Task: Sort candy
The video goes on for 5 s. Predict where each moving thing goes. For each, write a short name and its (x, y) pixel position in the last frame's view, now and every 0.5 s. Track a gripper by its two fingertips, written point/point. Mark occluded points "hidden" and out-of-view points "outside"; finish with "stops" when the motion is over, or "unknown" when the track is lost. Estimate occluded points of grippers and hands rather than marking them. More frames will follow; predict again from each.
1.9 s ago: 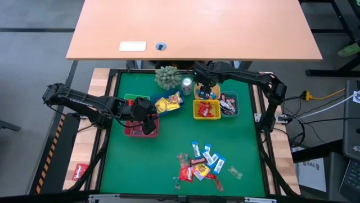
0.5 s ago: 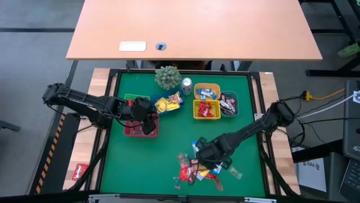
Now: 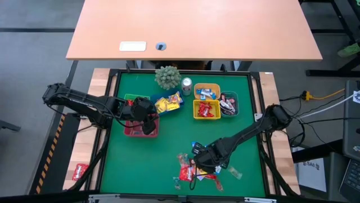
blue and white candy bar: hidden hidden hidden (207, 155) (207, 155) (207, 155) (207, 154) (207, 153) hidden (204, 93) (205, 91)
blue and white candy bar: hidden hidden hidden (206, 152) (206, 152) (206, 152) (207, 151) (210, 151) (210, 139) (210, 134) (210, 134)
robot's right gripper: (209, 160)/(202, 156) (211, 157)/(204, 154) (213, 150)/(207, 146) (211, 142)/(206, 136) (211, 140)/(206, 134) (211, 139)/(208, 136) (210, 139)/(210, 138) (213, 145)/(212, 145) (210, 136)/(210, 136) (209, 100)/(209, 100) (212, 87)/(212, 86)

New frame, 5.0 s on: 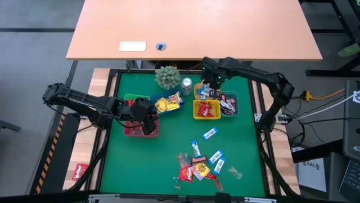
brown candy bar: (199, 160) (199, 160) (199, 160) (199, 160) (199, 160) (199, 160) hidden hidden (224, 104) (224, 101) hidden
robot's left gripper: (157, 114)/(159, 118) (157, 114)/(159, 118) (157, 114)/(159, 118) (157, 116)/(159, 121) (157, 116)/(159, 121) (157, 116)/(159, 121) (157, 117)/(159, 121) (167, 128)/(167, 133) (172, 133)/(172, 138) (175, 135)/(176, 140) (177, 139)/(176, 144)
robot's right gripper: (212, 87)/(212, 86) (216, 96)/(217, 91) (214, 129)/(212, 124) (212, 156)/(210, 150) (206, 161)/(204, 155) (206, 161)/(204, 155) (206, 160)/(206, 158) (216, 150)/(215, 149) (232, 119)/(232, 118) (236, 103)/(236, 101) (233, 101)/(234, 98)

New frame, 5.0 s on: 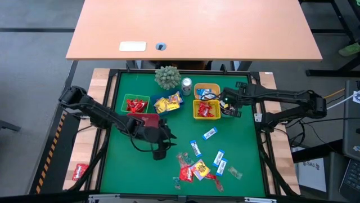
robot's left gripper: (177, 139)/(176, 144) (184, 150)/(182, 155) (186, 153)/(185, 158) (185, 155)/(182, 162) (182, 156)/(179, 162) (180, 157)/(178, 160) (181, 155)/(180, 157) (173, 140)/(173, 143) (146, 125)/(147, 127) (145, 119)/(147, 124) (149, 120)/(151, 125)
robot's right gripper: (233, 101)/(234, 98) (233, 103)/(234, 96) (232, 104)/(234, 96) (232, 105)/(233, 98) (231, 107)/(233, 100) (231, 107)/(233, 100) (232, 107)/(233, 100) (220, 111)/(221, 104) (198, 132)/(196, 123) (195, 154)/(191, 146) (191, 158)/(187, 151)

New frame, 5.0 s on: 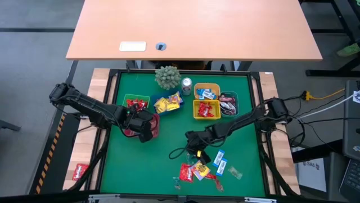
dark candy in clear wrapper: (190, 158) (189, 158) (187, 157) (178, 149) (166, 133) (159, 130) (153, 128) stops
robot's left gripper: (149, 120)/(151, 125) (151, 120)/(153, 126) (154, 121)/(156, 126) (162, 129)/(163, 135) (158, 139)/(158, 145) (157, 140)/(157, 146) (157, 140)/(157, 146) (157, 140)/(157, 146) (163, 153)/(161, 159) (171, 176)/(169, 183) (174, 179)/(171, 185)
robot's right gripper: (191, 158)/(187, 151) (192, 158)/(189, 152) (191, 155)/(191, 154) (178, 141)/(178, 141) (165, 122)/(165, 122) (155, 120)/(155, 120) (151, 121)/(151, 120) (153, 124)/(153, 118) (164, 120)/(164, 114) (185, 113)/(185, 106) (193, 113)/(192, 106)

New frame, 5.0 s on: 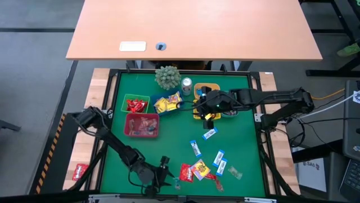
blue candy in clear wrapper: (177, 183) (177, 183) (177, 183) (177, 183) (177, 183) (177, 183) (178, 183) (178, 180) (176, 164) (166, 138) hidden
robot's left gripper: (174, 179)/(171, 185) (177, 176)/(174, 182) (177, 177)/(173, 182) (177, 177)/(173, 182) (178, 180)/(173, 185) (181, 183)/(176, 188) (181, 183)/(177, 187) (181, 183)/(179, 185) (181, 165)/(180, 167) (161, 131)/(161, 133) (147, 117)/(148, 121)
robot's right gripper: (193, 113)/(192, 106) (193, 113)/(193, 106) (193, 113)/(193, 106) (193, 113)/(193, 107) (195, 114)/(195, 107) (195, 114)/(195, 107) (196, 114)/(195, 107) (196, 114)/(195, 107) (196, 116)/(195, 109) (198, 119)/(197, 112) (204, 124)/(204, 118)

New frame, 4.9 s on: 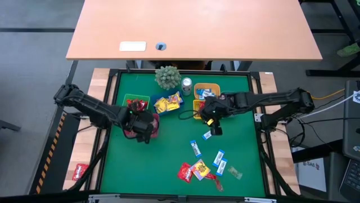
blue and white candy bar: (210, 134) (210, 134) (210, 134) (210, 134) (210, 134) (208, 134) (205, 134) (203, 128) (202, 103) (204, 93) (205, 94)
robot's left gripper: (147, 118)/(147, 121) (151, 117)/(153, 122) (154, 117)/(156, 123) (155, 118)/(158, 123) (155, 118)/(158, 123) (156, 118)/(158, 123) (156, 118)/(158, 123) (158, 118)/(160, 124) stops
robot's right gripper: (203, 123)/(202, 117) (210, 132)/(209, 126) (209, 137)/(207, 131) (211, 135)/(209, 130) (212, 135)/(211, 130) (212, 134)/(211, 131) (212, 136)/(211, 132) (205, 133)/(204, 129) (207, 101)/(206, 97) (210, 93)/(210, 89) (209, 99)/(210, 89)

